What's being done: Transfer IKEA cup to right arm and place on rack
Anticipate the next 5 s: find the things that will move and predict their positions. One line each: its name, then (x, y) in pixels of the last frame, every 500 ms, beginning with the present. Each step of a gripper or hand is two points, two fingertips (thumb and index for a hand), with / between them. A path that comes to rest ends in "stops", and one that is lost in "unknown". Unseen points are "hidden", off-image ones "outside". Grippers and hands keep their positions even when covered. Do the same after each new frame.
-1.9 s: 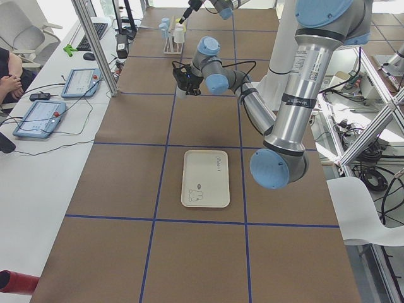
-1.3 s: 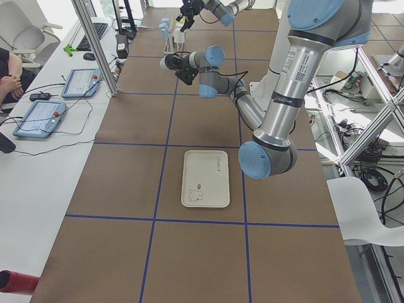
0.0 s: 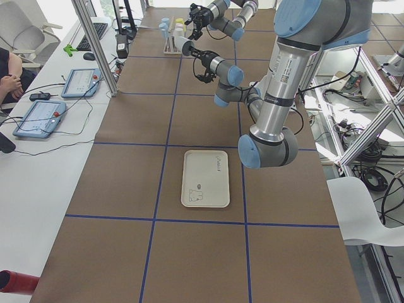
pale grey IKEA cup: (184, 45) (189, 42) (192, 41) (193, 40) (194, 39) (194, 39) (192, 37) (187, 32) (173, 26) (159, 21) (157, 19)
robot's left gripper: (190, 48)/(190, 48) (196, 45)/(195, 45) (198, 43)/(198, 43) (199, 42)/(198, 42) (199, 42)/(199, 42) (200, 42)/(200, 42) (204, 44)/(197, 40) (207, 46)/(196, 40) (210, 48)/(201, 40) (210, 59)/(202, 46) (204, 77)/(198, 60)
robot's right gripper: (185, 26)/(187, 40) (185, 29)/(187, 43) (186, 31)/(188, 45) (187, 32)/(189, 46) (187, 31)/(189, 46) (187, 32)/(189, 46) (186, 35)/(188, 45) (181, 29)/(183, 39) (165, 18)/(167, 28) (148, 15)/(151, 20) (142, 8)/(145, 8)

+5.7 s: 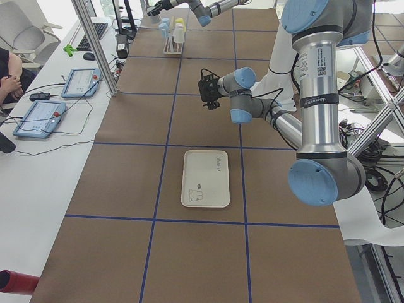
pale grey IKEA cup: (155, 16) (158, 21) (162, 26) (164, 29) (165, 32) stops
robot's left gripper: (204, 105)/(200, 88) (204, 119)/(203, 101) (204, 132)/(206, 114) (204, 133)/(206, 116) (205, 144)/(209, 127) (203, 151)/(207, 133) (199, 152)/(203, 135) (193, 160)/(198, 142) (180, 180)/(188, 162) (176, 194)/(186, 177) (184, 212)/(196, 195)
robot's right gripper: (148, 15)/(151, 11) (153, 21)/(156, 15) (155, 23)/(157, 17) (157, 25)/(159, 20) (158, 28)/(160, 22) (160, 30)/(162, 23) (157, 25)/(159, 17) (156, 8)/(156, 1) (166, 0)/outside (175, 1)/outside outside

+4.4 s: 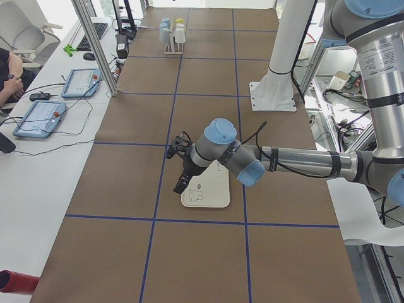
human hand on the right: (13, 92)/(16, 98) (14, 86)/(16, 93) (14, 80)/(16, 87) stops
robot's left gripper: (176, 191)/(185, 174) (182, 209)/(195, 192) (188, 217)/(199, 199) (194, 219)/(203, 199) (195, 222)/(204, 202) (195, 222)/(204, 202) (194, 224)/(204, 204) (191, 228)/(200, 208) (183, 220)/(191, 200) (174, 212)/(182, 191) (176, 213)/(183, 191)
robot's right gripper: (173, 1)/outside outside (185, 0)/outside (192, 4)/outside (199, 5)/(198, 1) stops

